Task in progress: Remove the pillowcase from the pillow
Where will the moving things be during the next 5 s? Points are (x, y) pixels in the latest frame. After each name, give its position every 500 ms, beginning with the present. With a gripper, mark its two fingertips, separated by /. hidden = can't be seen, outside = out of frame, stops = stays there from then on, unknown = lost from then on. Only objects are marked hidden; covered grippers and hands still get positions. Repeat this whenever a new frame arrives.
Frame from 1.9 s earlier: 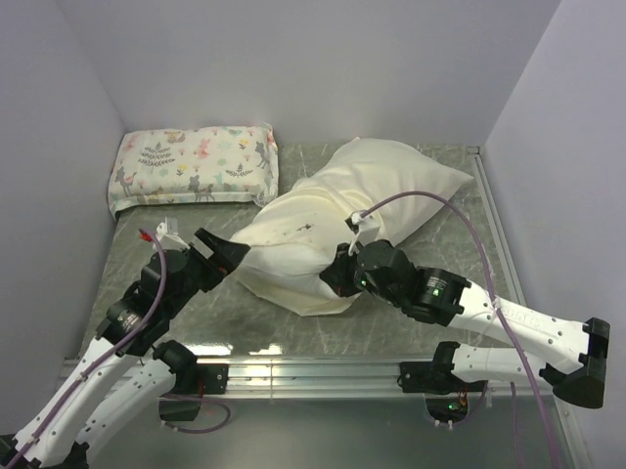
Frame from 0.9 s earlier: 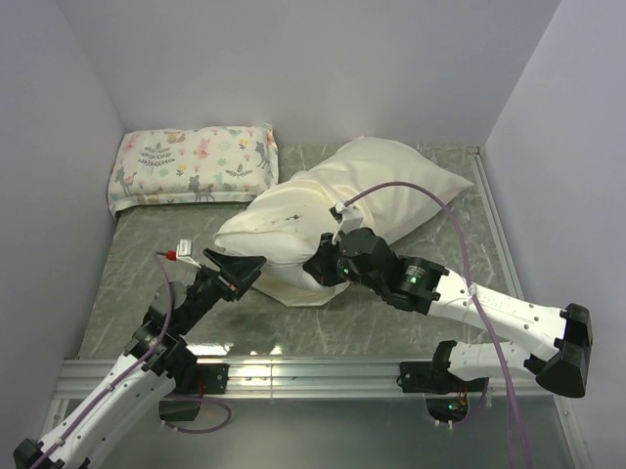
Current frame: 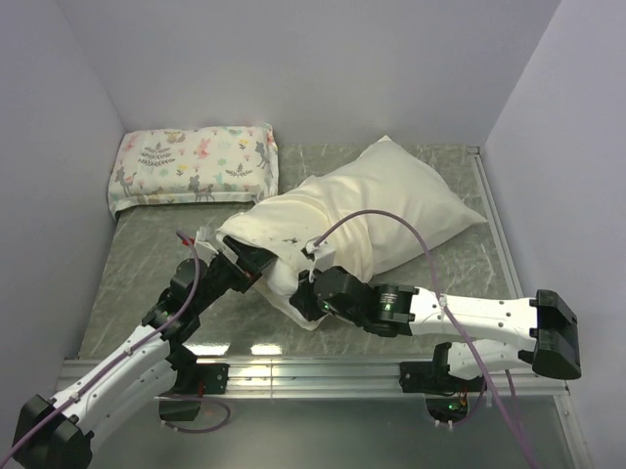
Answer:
white pillow: (352, 221) (368, 239) (359, 245) (352, 246) (341, 248) (334, 244) (324, 228) (315, 211) (335, 220) (341, 236) (308, 227)
cream pillowcase: (354, 221) (370, 239) (359, 245) (353, 246) (373, 245) (375, 241) (358, 227) (354, 214) (378, 222) (379, 232) (356, 209)
robot's left gripper: (265, 267)/(276, 251) (272, 266)/(272, 266) (262, 271)/(262, 271) (258, 273)/(258, 273) (236, 266)/(236, 266) (233, 250)/(233, 249) (237, 224)/(237, 224) (230, 201)/(231, 201) (204, 200)/(204, 200) (209, 257)/(220, 251) (189, 231)/(220, 215)
robot's right gripper: (290, 301)/(291, 301) (280, 313)/(285, 309) (287, 215)/(319, 206) (301, 217)/(301, 217) (355, 195)/(355, 195) (347, 179)/(376, 181) (327, 265)/(355, 259) (365, 256)/(365, 256) (410, 209)/(410, 209) (346, 202)/(346, 202) (311, 179)/(311, 179)

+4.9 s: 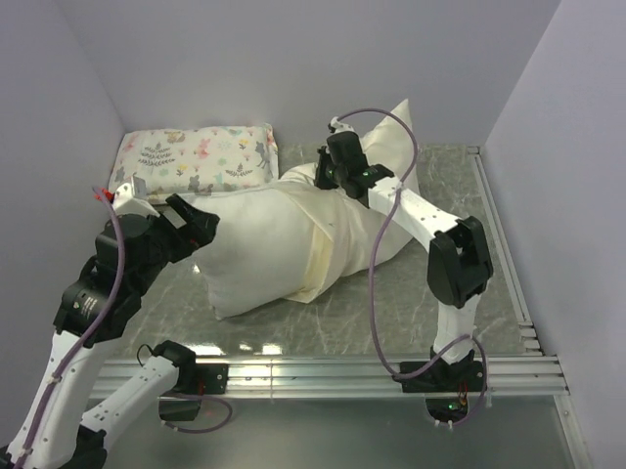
white pillow: (307, 227) (315, 227) (318, 226) (318, 220) (294, 220) (296, 237) (292, 242) (291, 242) (301, 241) (288, 246) (290, 244)
cream pillowcase: (356, 208) (355, 212) (353, 212) (351, 208) (325, 202) (334, 231) (326, 239) (326, 239) (358, 240) (342, 246) (342, 243)
robot's left gripper: (186, 233)/(217, 217) (226, 257)/(255, 246) (257, 244)/(260, 243) (248, 237)/(248, 237) (223, 229)/(223, 229) (198, 226)/(198, 226) (197, 230)/(198, 230) (197, 231)/(198, 231) (199, 227)/(200, 227) (177, 223)/(200, 211) (224, 263)/(251, 253)
robot's right gripper: (314, 181)/(314, 181) (300, 179)/(314, 179) (314, 163)/(344, 161) (343, 242)/(372, 237) (372, 231)/(372, 231) (399, 228)/(399, 228) (357, 222)/(387, 219) (314, 215)/(331, 208) (408, 202)/(408, 202) (376, 208)/(389, 210) (364, 201)/(392, 203)

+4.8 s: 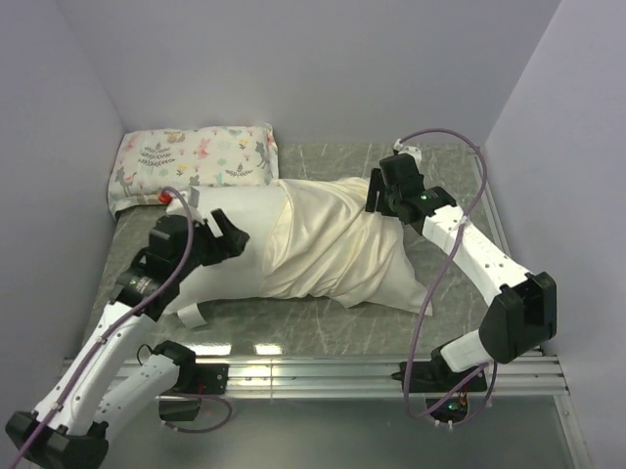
white pillow: (290, 244) (290, 242) (290, 241) (290, 249) (290, 253) (282, 235) (286, 226) (295, 222) (298, 219) (286, 216) (286, 235)
cream pillowcase: (342, 244) (341, 241) (340, 238) (355, 245) (366, 248) (348, 230) (346, 221) (350, 218) (351, 213) (343, 200) (362, 219)
robot's left gripper: (218, 243)/(246, 235) (240, 255)/(240, 255) (239, 253)/(239, 253) (219, 229)/(219, 229) (208, 216)/(209, 215) (202, 179)/(232, 172) (230, 237)/(259, 232) (263, 223)/(263, 223) (263, 216)/(263, 216) (254, 217)/(255, 217) (212, 220)/(212, 219)
robot's right gripper: (371, 203)/(398, 207) (328, 249)/(356, 245) (305, 289)/(325, 285) (366, 256)/(366, 256) (393, 220)/(393, 220) (324, 199)/(324, 199) (316, 187)/(317, 187) (311, 182)/(333, 181) (334, 216)/(365, 211) (350, 250)/(350, 250) (412, 216)/(412, 216)

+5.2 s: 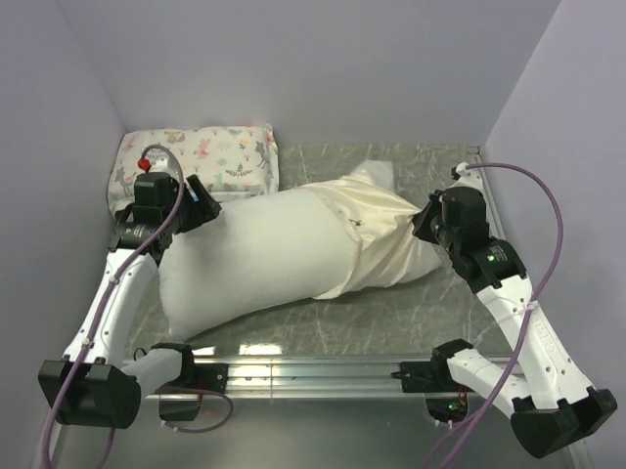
white pillow: (289, 247) (303, 244) (303, 244) (295, 244) (253, 244) (223, 255) (217, 253) (228, 247) (237, 246) (248, 253) (253, 257)
cream pillowcase: (377, 234) (382, 243) (380, 241) (381, 240) (378, 231) (388, 235) (428, 219) (430, 244) (424, 266) (424, 272) (424, 273)
robot's left gripper: (197, 217)/(220, 207) (269, 245)/(304, 248) (299, 258)/(299, 258) (295, 251)/(295, 251) (236, 230)/(236, 230) (196, 233)/(196, 233) (199, 235)/(199, 235) (218, 232)/(218, 232) (219, 235)/(230, 232) (244, 234)/(264, 234) (218, 249)/(242, 246)
robot's right gripper: (416, 218)/(416, 218) (395, 229)/(395, 229) (376, 228)/(405, 230) (349, 273)/(378, 268) (394, 244)/(394, 244) (431, 232)/(431, 232) (469, 180)/(469, 180) (448, 183)/(448, 183) (396, 252)/(413, 260) (369, 214)/(396, 218) (375, 232)/(404, 235)

